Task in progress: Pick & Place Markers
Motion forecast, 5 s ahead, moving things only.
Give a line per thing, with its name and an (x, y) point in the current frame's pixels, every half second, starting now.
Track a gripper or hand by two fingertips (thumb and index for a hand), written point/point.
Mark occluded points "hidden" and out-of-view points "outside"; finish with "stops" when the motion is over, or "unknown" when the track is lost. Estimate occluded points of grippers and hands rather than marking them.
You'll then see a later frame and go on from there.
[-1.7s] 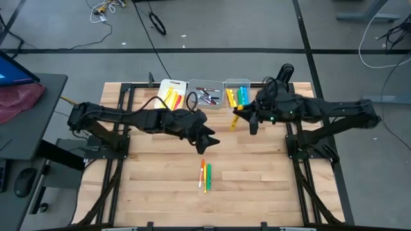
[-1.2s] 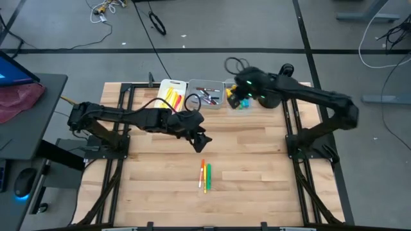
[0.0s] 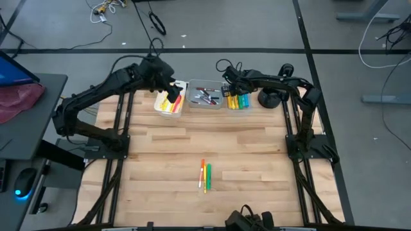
orange-capped marker: (202, 173) (202, 173) (202, 173) (202, 173) (202, 173) (202, 173) (201, 173) (194, 169) (189, 173) (191, 173) (210, 162)
robot's left gripper: (176, 81)/(182, 89) (176, 78)/(183, 86) (187, 99)/(194, 108) (193, 147)/(202, 154) (192, 171)/(202, 175) (193, 171)/(203, 175) (188, 172)/(195, 175) (185, 176)/(186, 176) (186, 176)/(187, 177) (189, 177)/(190, 178) (205, 167)/(206, 168)
robot's right gripper: (234, 92)/(239, 91) (228, 85)/(233, 83) (234, 99)/(237, 95) (240, 133)/(242, 130) (244, 143)/(244, 142) (244, 143)/(244, 143) (244, 144)/(244, 143) (244, 144)/(244, 143) (244, 144)/(244, 143) (244, 143)/(244, 143) (240, 149)/(240, 148)

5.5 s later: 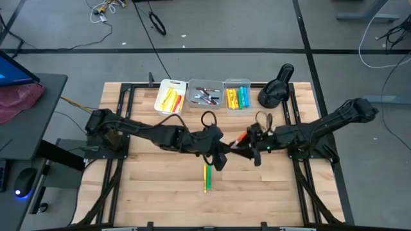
orange-capped marker: (237, 142) (238, 141) (241, 137) (234, 115) (225, 108) (215, 106) (205, 103) (202, 103) stops
robot's left gripper: (231, 147)/(231, 148) (231, 147)/(232, 148) (222, 142)/(226, 149) (203, 133)/(208, 142) (191, 124)/(195, 130) (184, 122)/(186, 128) (181, 120)/(183, 126) (177, 119)/(181, 125) (180, 119)/(184, 125) (192, 149)/(195, 156) (198, 172)/(205, 174)
robot's right gripper: (230, 151)/(229, 145) (238, 138)/(237, 136) (240, 134)/(240, 133) (234, 111)/(235, 110) (214, 95)/(215, 94) (211, 90)/(212, 89) (211, 91)/(212, 90) (209, 93)/(213, 90) (214, 101)/(217, 97) (232, 135)/(233, 131) (248, 150)/(249, 147)

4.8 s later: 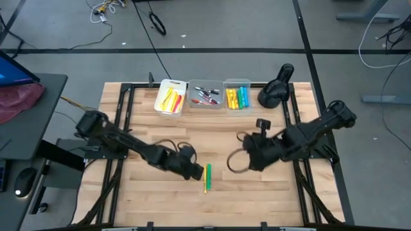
green marker: (209, 177) (209, 177) (232, 187) (253, 200) (266, 211) (268, 212) (265, 205) (241, 166) (232, 109) (234, 98) (236, 99)
thin yellow highlighter: (205, 178) (205, 178) (202, 177) (196, 178) (189, 180) stops
robot's left gripper: (196, 167)/(202, 170) (202, 173)/(208, 175) (200, 172)/(205, 173) (198, 174)/(199, 175) (187, 165)/(187, 165) (180, 160)/(181, 160) (180, 161)/(181, 162) (182, 152)/(186, 158) (178, 133)/(180, 137) (179, 126)/(181, 130) (180, 132)/(181, 136)
robot's right gripper: (245, 143)/(246, 140) (252, 154)/(253, 151) (257, 160)/(258, 157) (259, 174)/(259, 172) (275, 219)/(266, 208) (276, 214)/(268, 205) (270, 205)/(269, 203) (249, 177)/(249, 175) (233, 118)/(235, 117) (236, 107)/(238, 107) (237, 105)/(240, 105)

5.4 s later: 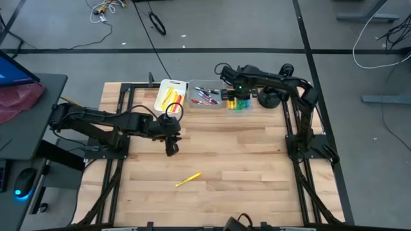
thin yellow highlighter: (189, 180) (189, 180) (189, 180) (189, 180) (188, 179) (188, 171) (186, 144) (179, 114) (171, 104) (168, 99) (168, 99)
robot's left gripper: (180, 135)/(181, 139) (181, 144)/(183, 148) (188, 164)/(190, 171) (190, 173)/(194, 182) (187, 175)/(190, 180) (187, 175)/(188, 176) (194, 144)/(195, 145) (177, 103)/(178, 104) (167, 99)/(169, 100) stops
robot's right gripper: (233, 102)/(240, 101) (221, 105)/(227, 100) (238, 127)/(240, 118) (249, 134)/(251, 125) (249, 133)/(251, 124) (248, 126)/(251, 118) (246, 121)/(250, 114) (236, 115)/(241, 108) (226, 114)/(232, 108) stops

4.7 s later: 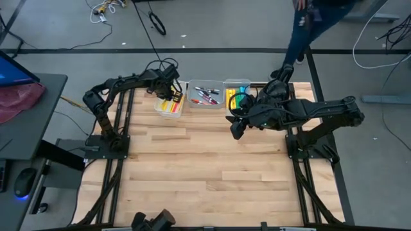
hand on the left: (304, 6)/(300, 10) (297, 8)/(292, 15) outside outside outside outside outside outside outside (322, 40)/(318, 46) (386, 48)/(385, 64)
robot's left gripper: (168, 98)/(170, 99) (167, 97)/(169, 98) (166, 98)/(168, 99) (165, 99)/(170, 100) (167, 96)/(173, 98) (170, 89)/(175, 92) (176, 92)/(181, 96) (183, 89)/(188, 91) (183, 89)/(188, 90) (184, 92)/(189, 94) (183, 93)/(188, 95)
robot's right gripper: (226, 117)/(232, 111) (226, 117)/(232, 111) (226, 121)/(232, 115) (226, 121)/(232, 115) (226, 122)/(231, 116) (239, 120)/(240, 115) (265, 118)/(265, 118) (266, 131)/(266, 131) (261, 128)/(261, 128) (257, 125)/(257, 125) (255, 127)/(255, 127)

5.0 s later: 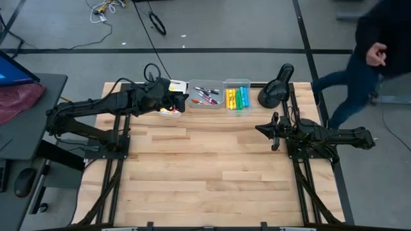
hand on the left: (386, 48)/(385, 64) (370, 20)/(361, 31) (399, 17)/(396, 28) outside outside outside outside outside outside outside outside
robot's left gripper: (183, 93)/(188, 95) (182, 91)/(188, 95) (174, 91)/(178, 96) (163, 98)/(164, 101) (160, 106)/(160, 107) (160, 112)/(160, 112) (149, 121)/(149, 121) (151, 125)/(151, 125) (160, 136)/(160, 136) stops

